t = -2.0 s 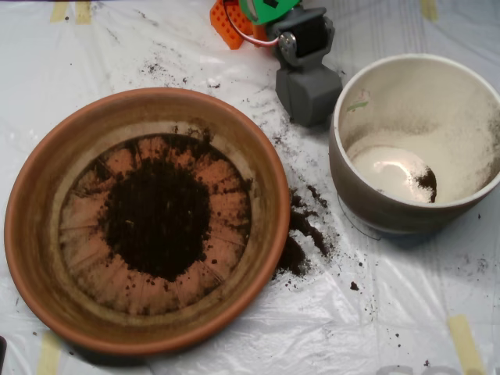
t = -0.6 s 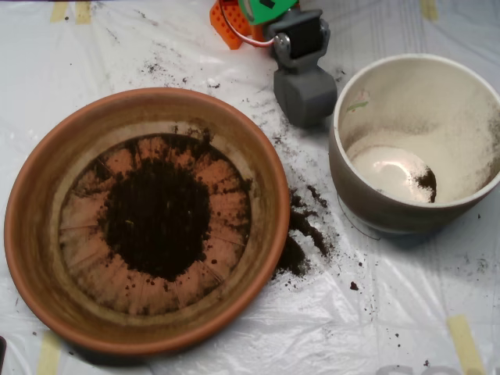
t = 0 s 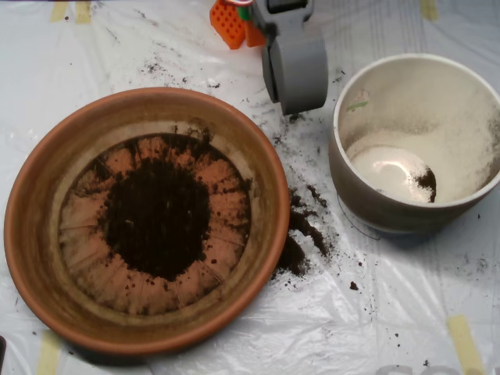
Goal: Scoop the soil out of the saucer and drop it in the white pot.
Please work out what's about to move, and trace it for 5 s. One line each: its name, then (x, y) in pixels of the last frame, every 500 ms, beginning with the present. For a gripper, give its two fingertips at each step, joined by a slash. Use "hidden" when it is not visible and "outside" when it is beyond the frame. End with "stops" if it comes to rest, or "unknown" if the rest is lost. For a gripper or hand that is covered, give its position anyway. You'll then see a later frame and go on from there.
gripper: (294, 101)/(299, 95) (237, 132)/(223, 136) (169, 159)/(119, 176) (149, 187)/(76, 227) (140, 193)/(84, 224) (133, 194)/(89, 219) (123, 197)/(116, 201) (141, 194)/(140, 195) (172, 167)/(171, 167) (290, 143)/(290, 144) (404, 112)/(405, 112)

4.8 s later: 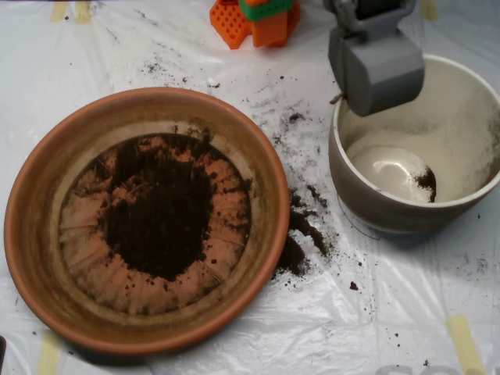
gripper: (379, 112)/(380, 113) (418, 115)/(419, 116) (413, 116)/(414, 117) (425, 109)/(426, 110) (438, 116)/(493, 141) (433, 112)/(487, 142) (274, 151)/(243, 196) (186, 155)/(116, 192) (182, 168)/(108, 222) (165, 187)/(88, 237) (164, 200)/(102, 246)

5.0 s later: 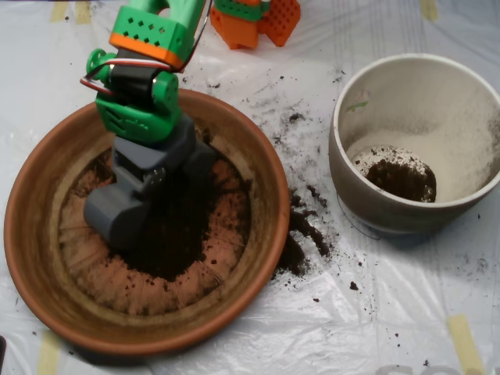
dark soil: (158, 213) (158, 213) (167, 208) stops
gripper: (164, 200)/(102, 246) (160, 208)/(109, 246) (171, 199)/(166, 203) (176, 198)/(175, 199) (219, 181)/(219, 182) (360, 139)/(360, 140) (438, 104)/(481, 126) (428, 96)/(495, 136) (408, 101)/(462, 143) (288, 132)/(257, 181) (206, 180)/(148, 247)

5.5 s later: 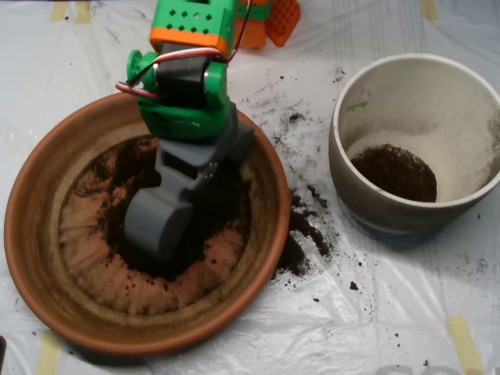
gripper: (208, 182)/(145, 258) (196, 196)/(133, 271) (197, 216)/(153, 272) (195, 217)/(191, 222) (193, 210)/(192, 212) (196, 192)/(195, 193) (297, 113)/(297, 113) (407, 88)/(411, 90) (396, 103)/(444, 135) (389, 98)/(436, 134) (249, 133)/(239, 178)

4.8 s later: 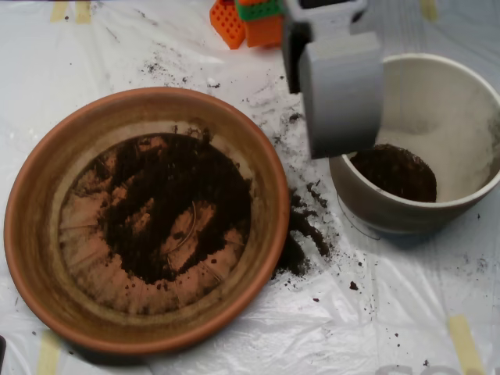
gripper: (308, 112)/(322, 149) (196, 159)/(167, 221) (187, 173)/(190, 236) (207, 170)/(224, 232) (213, 186)/(235, 250) (211, 176)/(235, 222) (204, 170)/(205, 171) (199, 177)/(199, 178) (265, 137)/(265, 137) (390, 109)/(391, 110) (401, 117)/(457, 156)

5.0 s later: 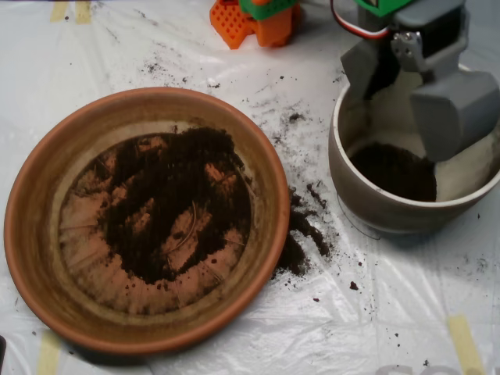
gripper: (401, 117)/(457, 156) (402, 101)/(456, 136) (246, 158)/(240, 209) (189, 175)/(161, 248) (171, 177)/(134, 261) (163, 192)/(137, 246) (160, 195)/(147, 217) (174, 182)/(173, 184) (209, 155)/(209, 156) (339, 121)/(339, 122) (422, 111)/(463, 128)

